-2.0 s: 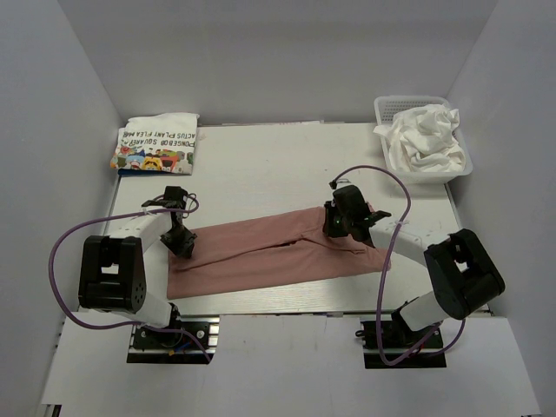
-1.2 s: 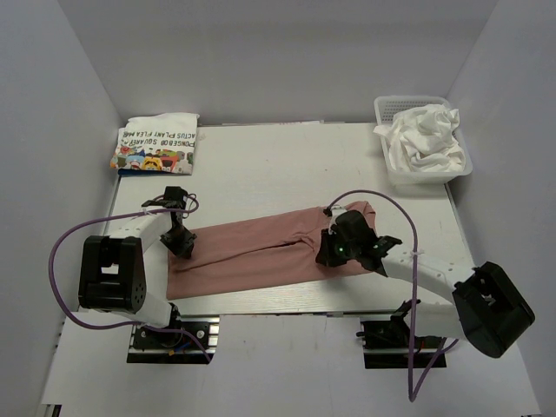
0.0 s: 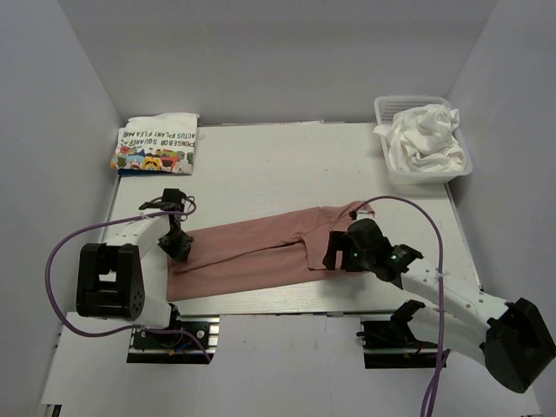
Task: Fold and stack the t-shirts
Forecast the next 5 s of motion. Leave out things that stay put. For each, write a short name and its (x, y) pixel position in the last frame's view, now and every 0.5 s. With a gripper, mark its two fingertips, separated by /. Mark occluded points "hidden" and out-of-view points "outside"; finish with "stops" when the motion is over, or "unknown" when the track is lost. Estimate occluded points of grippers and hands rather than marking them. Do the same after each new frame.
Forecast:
pink t-shirt: (275, 251) (275, 251) (268, 243) (269, 233) (268, 229) (290, 213) (303, 204) (303, 204) (303, 204) (305, 206) (305, 215)
robot's left gripper: (184, 260)/(184, 260) (190, 246)/(190, 246) (208, 268)/(208, 268) (232, 264)/(233, 264) (238, 283)/(239, 283) (294, 261)/(295, 261) (288, 240)/(308, 239) (246, 278)/(274, 279) (260, 280)/(277, 281) (277, 282)/(277, 282) (266, 298)/(266, 298)
robot's right gripper: (324, 261)/(349, 262) (332, 237)/(358, 243) (315, 196)/(338, 203) (298, 172)/(321, 175) (299, 192)/(322, 195) (293, 154)/(313, 159) (305, 149)/(326, 153) (328, 225)/(352, 230) (322, 278)/(345, 284) (329, 285)/(329, 285) (336, 307)/(336, 307)

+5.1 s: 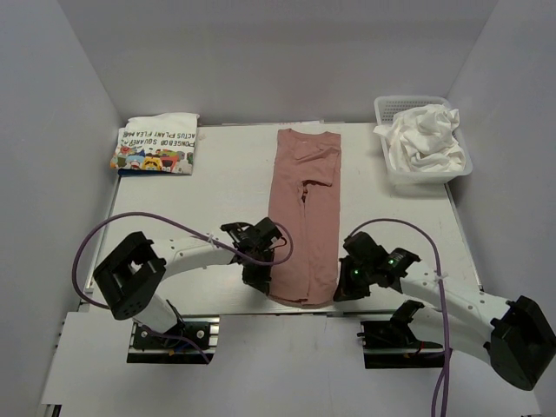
pink t-shirt: (305, 217) (306, 199) (305, 188) (305, 184) (305, 183) (303, 178) (301, 172) (301, 171) (300, 171) (299, 177) (298, 198)
robot's left gripper: (268, 291)/(268, 291) (284, 235)/(284, 235) (281, 189)/(281, 189) (281, 180)/(281, 180) (253, 183)/(279, 177) (233, 224)/(260, 217) (239, 217)/(265, 210) (249, 207)/(266, 203) (265, 205)/(265, 205) (266, 215)/(266, 215) (265, 233)/(265, 233)
robot's right gripper: (335, 299)/(335, 299) (326, 242)/(326, 242) (335, 197)/(335, 197) (334, 185)/(334, 185) (314, 177)/(336, 185) (284, 178)/(304, 184) (293, 155)/(315, 161) (314, 203)/(336, 209) (313, 210)/(335, 218) (324, 214)/(324, 214) (325, 235)/(325, 235)

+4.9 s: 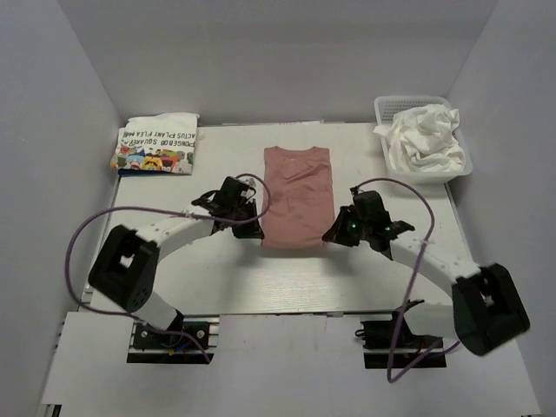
pink t-shirt: (298, 198) (298, 196) (299, 186) (299, 181) (299, 181) (299, 181) (298, 180) (297, 179) (294, 181) (289, 184) (288, 185)
robot's left gripper: (264, 236)/(264, 236) (267, 204)/(267, 204) (269, 154)/(269, 154) (267, 147)/(269, 146) (257, 151)/(278, 141) (276, 164)/(296, 156) (271, 160)/(292, 155) (280, 191)/(301, 186) (269, 198)/(291, 193) (252, 167)/(277, 164) (245, 184)/(268, 182)
robot's right gripper: (325, 237)/(325, 237) (326, 212)/(326, 212) (328, 164)/(328, 164) (324, 152)/(327, 154) (317, 148)/(336, 158) (309, 156)/(325, 165) (309, 155)/(327, 162) (306, 188)/(322, 196) (310, 194)/(325, 202) (325, 189)/(345, 193) (327, 199)/(348, 203)

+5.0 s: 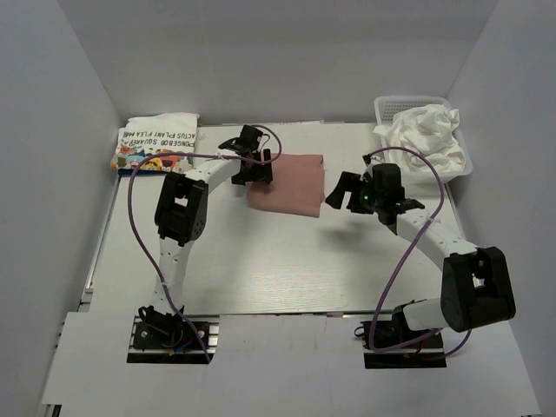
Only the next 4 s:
pink t-shirt: (288, 185) (289, 182) (251, 171) (201, 145) (184, 136) (173, 133) (160, 139) (154, 142) (154, 142)
robot's left gripper: (246, 184)/(268, 182) (268, 177)/(268, 177) (228, 162)/(229, 162) (184, 130)/(185, 130) (172, 111)/(173, 111) (155, 111)/(156, 111) (136, 121)/(137, 122) (112, 124)/(137, 124) (117, 127)/(143, 120)
robot's right gripper: (327, 200)/(348, 203) (327, 203)/(349, 206) (332, 201)/(355, 204) (335, 203)/(359, 206) (336, 203)/(359, 206) (335, 205)/(359, 207) (333, 202)/(356, 205) (331, 195)/(354, 198) (334, 188)/(358, 191)

